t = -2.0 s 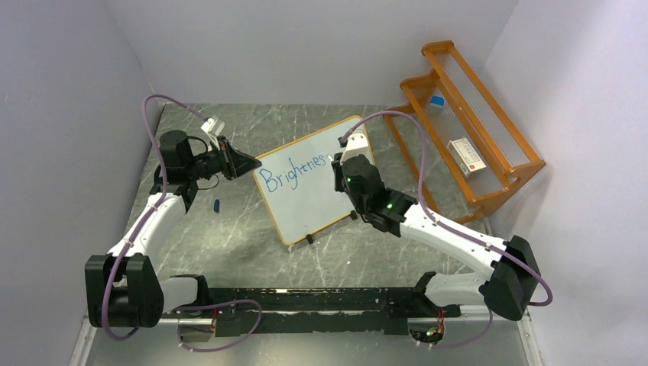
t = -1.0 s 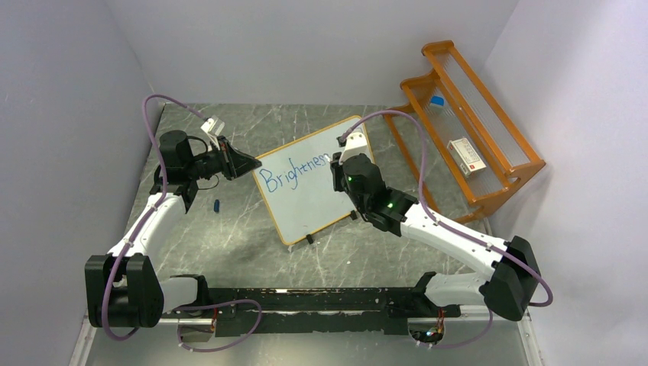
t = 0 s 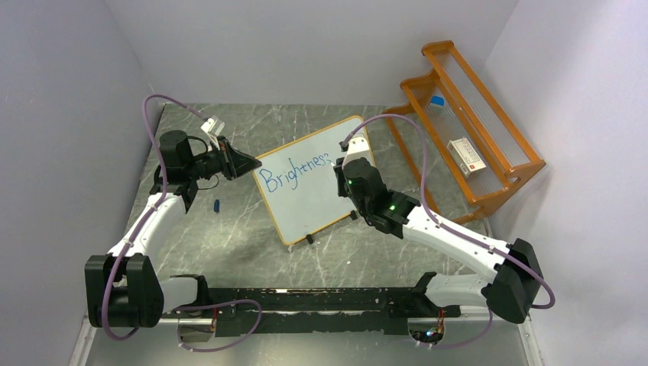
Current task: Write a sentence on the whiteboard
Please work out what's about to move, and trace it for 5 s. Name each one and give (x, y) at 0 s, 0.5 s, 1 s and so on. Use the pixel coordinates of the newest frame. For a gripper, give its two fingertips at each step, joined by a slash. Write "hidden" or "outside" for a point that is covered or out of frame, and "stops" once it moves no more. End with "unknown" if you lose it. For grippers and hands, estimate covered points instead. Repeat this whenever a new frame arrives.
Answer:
robot's right gripper: (338, 172)/(341, 171) (336, 172)/(339, 172) (340, 169)/(343, 169) (349, 163)/(352, 162) (346, 161)/(349, 160) (344, 161)/(347, 160) (345, 161)/(348, 160) (345, 163)/(348, 162) (345, 163)/(347, 163) (345, 166)/(348, 165) (347, 169)/(350, 168)

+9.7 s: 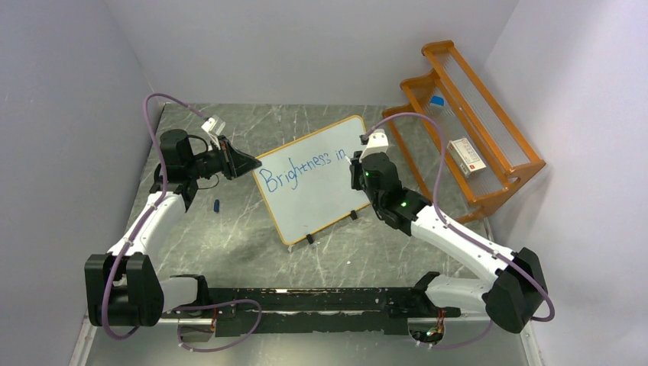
white marker pen: (354, 165) (356, 167) (343, 183) (324, 204) (309, 217) (301, 218) (297, 216) (294, 213) stops
robot's right gripper: (352, 165)/(355, 165) (355, 166)/(358, 165) (339, 185)/(342, 184) (324, 207)/(327, 206) (307, 222)/(309, 220) (298, 217)/(300, 215) (295, 215)/(298, 213) (296, 213)/(299, 211) stops

